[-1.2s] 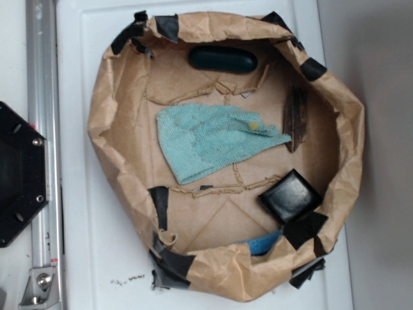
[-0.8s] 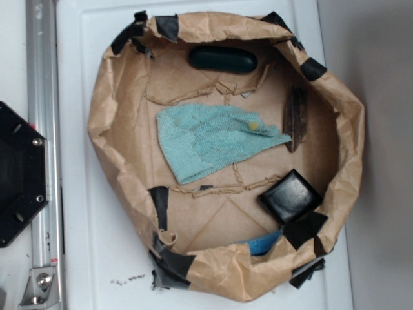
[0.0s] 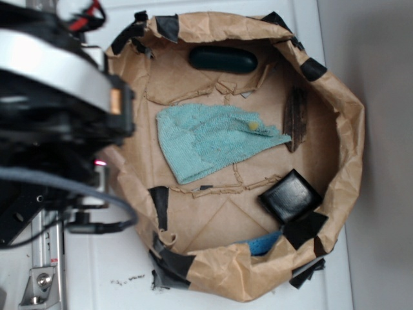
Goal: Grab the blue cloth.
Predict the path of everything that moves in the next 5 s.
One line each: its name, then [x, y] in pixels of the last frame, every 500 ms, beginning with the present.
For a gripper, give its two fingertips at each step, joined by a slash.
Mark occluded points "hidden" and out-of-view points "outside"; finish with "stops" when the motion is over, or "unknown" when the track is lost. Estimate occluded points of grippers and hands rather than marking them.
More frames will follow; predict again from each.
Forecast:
robot's right gripper: [98, 89]/[99, 177] [182, 69]/[178, 143] [202, 87]/[195, 147] [203, 116]/[187, 166] [199, 122]/[191, 147] [196, 127]/[192, 141] [204, 91]/[201, 109] [228, 49]/[225, 77] [232, 94]/[217, 146] [227, 110]/[205, 160] [231, 113]/[208, 163]

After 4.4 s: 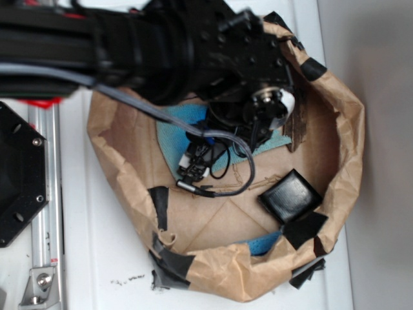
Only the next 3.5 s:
robot's right gripper: [228, 107]/[206, 159] [230, 113]/[208, 162] [238, 112]/[215, 163] [251, 91]/[229, 149] [242, 94]/[224, 146] [244, 97]/[231, 135] [241, 106]/[235, 123] [237, 108]/[232, 122]

